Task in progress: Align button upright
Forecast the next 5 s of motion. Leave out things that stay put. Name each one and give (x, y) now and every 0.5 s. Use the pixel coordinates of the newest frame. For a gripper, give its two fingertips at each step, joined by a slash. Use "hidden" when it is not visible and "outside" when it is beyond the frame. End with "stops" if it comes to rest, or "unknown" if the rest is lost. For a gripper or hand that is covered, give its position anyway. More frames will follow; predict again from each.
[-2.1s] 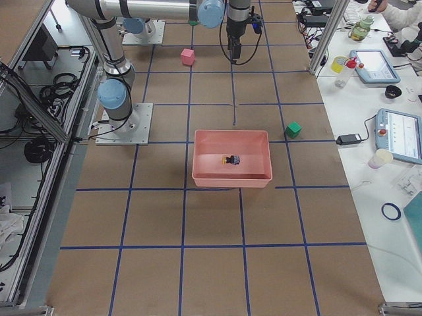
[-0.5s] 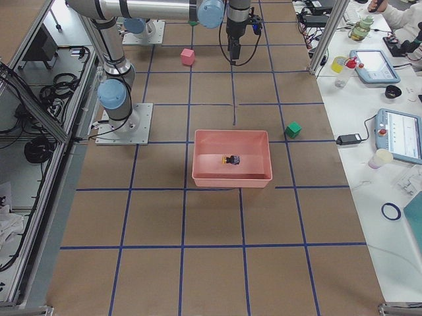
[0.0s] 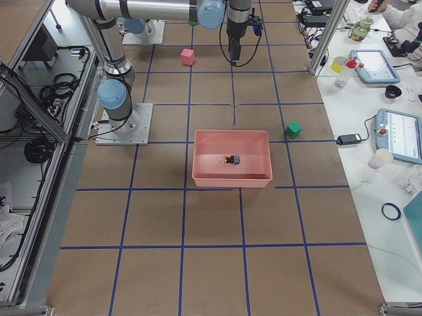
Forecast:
black push button with yellow cap: (231, 160) (231, 160) (231, 160) (231, 160) (231, 160) (231, 160) (231, 160) (231, 160) (232, 160) (236, 155) (241, 151)
robot's right gripper: (231, 52)/(233, 65) (233, 56)/(236, 69) (237, 90)/(239, 106) (243, 117)/(244, 133) (244, 129)/(242, 144) (237, 140)/(234, 155) (232, 149)/(229, 164) (231, 152)/(229, 167) (228, 155)/(227, 166) (230, 157)/(230, 163) (236, 150)/(235, 156)

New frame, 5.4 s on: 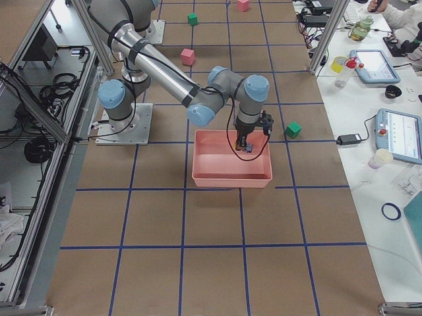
black push button with yellow cap: (245, 147) (249, 117) (253, 86) (254, 70) (251, 68) (248, 66) stops
robot's left gripper: outside outside outside outside outside outside outside outside/(223, 7) (225, 9)/(225, 18) (224, 20)/(225, 30) (229, 34)/(229, 43)
robot's right gripper: (238, 143)/(238, 149) (246, 110)/(247, 115) (250, 75)/(251, 80) (250, 61)/(252, 65) (247, 61)/(248, 65) (245, 63)/(246, 67) (243, 65)/(244, 69) (243, 54)/(246, 65) (248, 54)/(252, 66) (245, 66)/(251, 79) (243, 71)/(249, 85)

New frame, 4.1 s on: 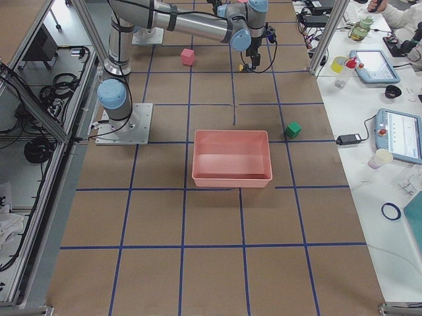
black push button with yellow cap: (246, 67) (246, 67) (246, 67) (246, 67) (246, 67) (246, 67) (246, 67) (246, 67) (247, 65) (248, 60) (244, 57)
robot's left gripper: (224, 11)/(225, 21) (225, 24)/(227, 33) (229, 38)/(230, 47) (234, 50)/(234, 60) (239, 58)/(240, 68) (240, 61)/(241, 70) (241, 63)/(242, 72) (243, 64)/(243, 71) (245, 62)/(245, 67) (247, 56)/(247, 61) (240, 54)/(241, 58)
robot's right gripper: (248, 56)/(253, 68) (243, 68)/(250, 82) (244, 71)/(250, 85) (246, 67)/(251, 81) (241, 53)/(244, 67) (236, 50)/(239, 63) (233, 49)/(236, 62) (233, 53)/(237, 65) (233, 55)/(237, 66) (233, 51)/(237, 63) (232, 51)/(236, 63)

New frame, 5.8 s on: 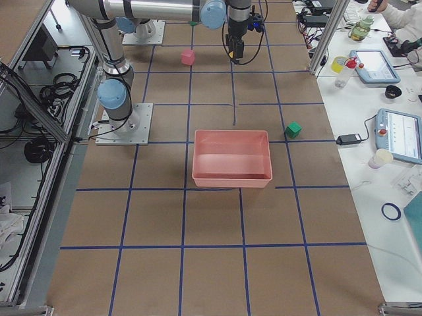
black push button with yellow cap: (235, 56) (234, 60) (234, 63) (233, 66) stops
robot's left gripper: (231, 55)/(235, 57) (231, 61)/(236, 62) (232, 61)/(237, 62) (231, 62)/(236, 63) (229, 57)/(240, 60) (234, 37)/(242, 42) (231, 5)/(233, 13) outside/(226, 1) outside outside outside

